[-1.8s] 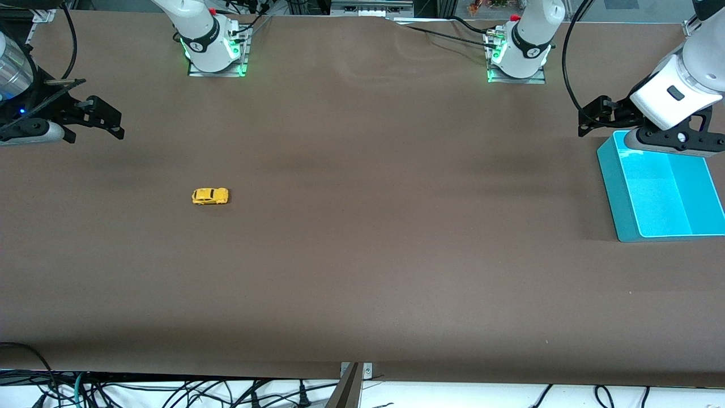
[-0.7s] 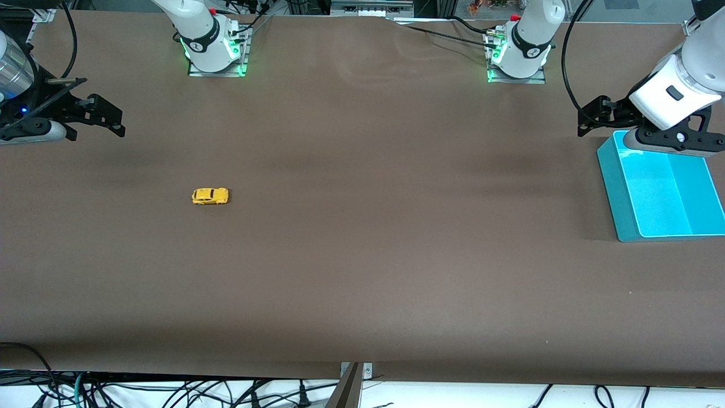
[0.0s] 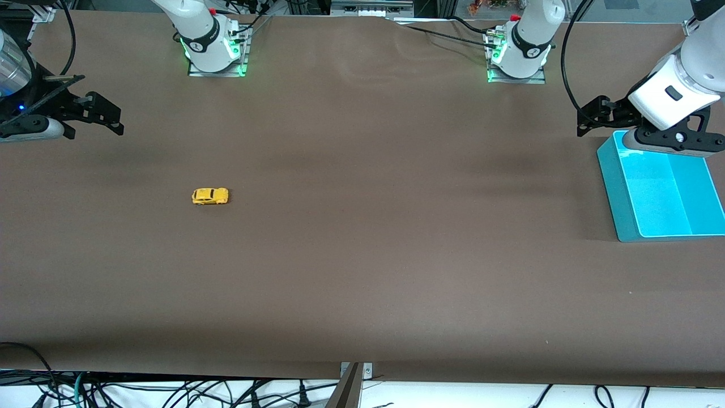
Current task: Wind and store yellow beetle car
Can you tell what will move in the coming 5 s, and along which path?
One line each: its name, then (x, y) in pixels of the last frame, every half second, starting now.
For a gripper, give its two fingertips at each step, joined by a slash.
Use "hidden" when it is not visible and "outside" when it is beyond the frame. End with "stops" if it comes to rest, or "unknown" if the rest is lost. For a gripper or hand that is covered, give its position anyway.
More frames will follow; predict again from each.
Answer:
robot's right gripper: (76, 135)/(120, 131) (75, 134)/(120, 129) (75, 133)/(120, 129) (81, 132)/(126, 127) (85, 132)/(129, 127) (89, 132)/(132, 127) (92, 132)/(134, 127) (94, 132)/(136, 127) (97, 132)/(139, 127) (127, 139)/(164, 128) (170, 173)/(189, 145)

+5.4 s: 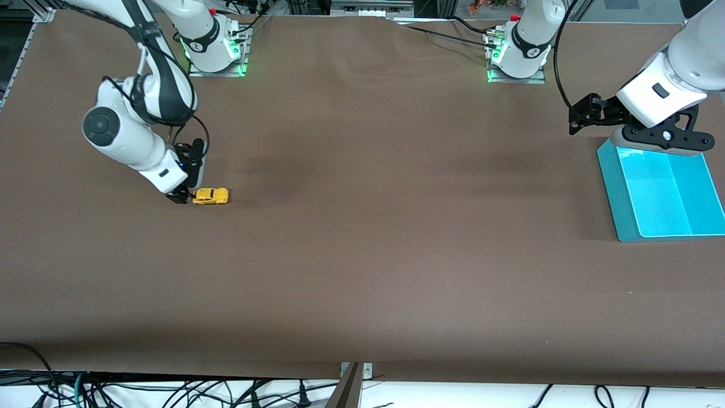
yellow beetle toy car: (211, 196) (211, 196) (211, 196) (214, 196) (225, 195) (226, 194) (212, 195) (176, 196) (172, 195) (205, 194) (288, 193)
robot's right gripper: (193, 197)/(199, 167) (206, 205)/(208, 177) (205, 203)/(206, 182) (209, 200)/(209, 188) (223, 199)/(223, 187) (228, 198)/(228, 187) (212, 200)/(212, 188) (163, 201)/(163, 189) (151, 199)/(152, 187) (155, 206)/(156, 180) (145, 223)/(147, 192)

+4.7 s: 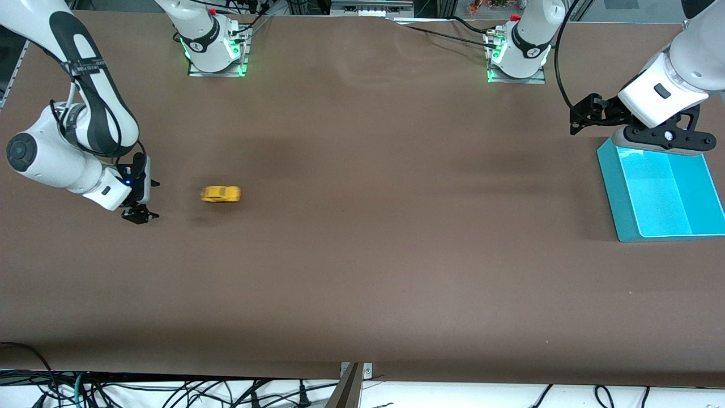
yellow beetle toy car: (221, 194) (347, 192) (473, 190) (581, 188) stops
robot's left gripper: (574, 130)/(619, 136) (575, 130)/(620, 136) (575, 130)/(620, 136) (575, 130)/(620, 136) (564, 130)/(607, 136) (558, 126)/(598, 137) (565, 152)/(596, 170) (566, 152)/(588, 178) (584, 161)/(595, 190) (578, 168)/(585, 196) (583, 171)/(587, 199)
robot's right gripper: (156, 215)/(156, 186) (125, 221)/(133, 188) (101, 191)/(130, 160) (99, 166)/(138, 149) (94, 144)/(134, 137) (89, 137)/(129, 130) (88, 136)/(129, 130) (83, 136)/(125, 130) (77, 134)/(119, 128) stops

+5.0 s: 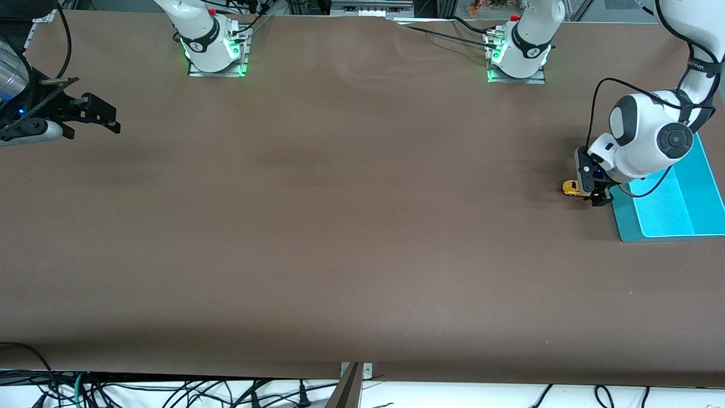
yellow beetle toy car: (581, 188) (581, 188) (581, 188) (584, 192) (612, 183) (652, 168) (669, 163) (658, 172) (647, 180) stops
robot's left gripper: (583, 170)/(587, 198) (586, 177)/(590, 203) (582, 179)/(586, 204) (583, 186)/(585, 200) (583, 182)/(585, 196) (642, 165)/(644, 182) (678, 160)/(680, 175) (655, 171)/(656, 185) (652, 174)/(654, 194) (675, 166)/(679, 197) (667, 169)/(679, 201)

